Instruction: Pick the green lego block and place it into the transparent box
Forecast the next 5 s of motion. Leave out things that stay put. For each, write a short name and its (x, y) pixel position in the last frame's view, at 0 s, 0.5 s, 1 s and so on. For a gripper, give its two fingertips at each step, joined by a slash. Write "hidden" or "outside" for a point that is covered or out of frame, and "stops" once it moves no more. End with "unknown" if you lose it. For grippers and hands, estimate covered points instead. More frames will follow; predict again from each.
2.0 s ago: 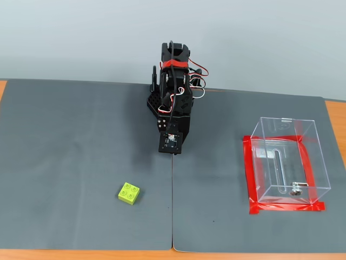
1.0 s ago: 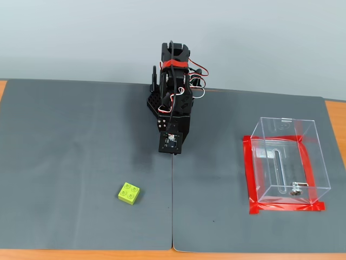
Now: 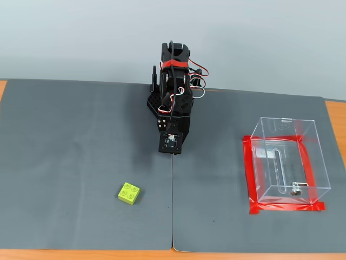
gripper: (172, 154)/(172, 154) (172, 154)/(172, 154) (172, 154)/(172, 154) (172, 154)/(172, 154) (173, 155)/(173, 155) (172, 161)/(172, 161) (146, 178)/(145, 178) (134, 182)/(132, 180) (131, 195)/(118, 189) (134, 196)/(121, 191) (138, 197)/(125, 192)

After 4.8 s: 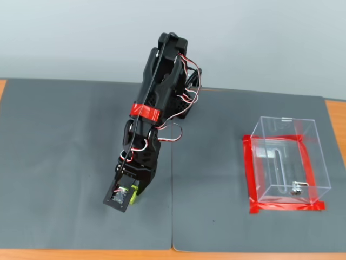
green lego block: (129, 193) (129, 194) (129, 194) (124, 189) (122, 177) (152, 171) (232, 162) (279, 139) (292, 137) (294, 146) (280, 166)
gripper: (136, 196)/(123, 191) (138, 198)/(125, 193) (137, 197)/(127, 194) (132, 196)/(121, 192) (127, 177)/(115, 173) (159, 174)/(146, 172) (242, 164)/(231, 168) (282, 136)/(276, 143) (301, 134)/(296, 142) stops

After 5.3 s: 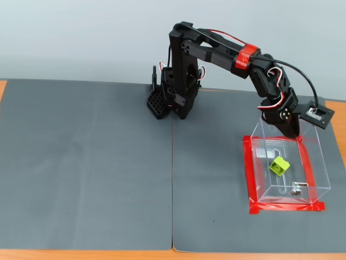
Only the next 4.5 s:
gripper: (298, 138)/(297, 138) (282, 145)/(281, 145) (225, 149)/(225, 149) (179, 141)/(178, 141) (174, 147)/(174, 147) (172, 158)/(172, 158) (171, 163)/(171, 163) (171, 153)/(171, 153) stops

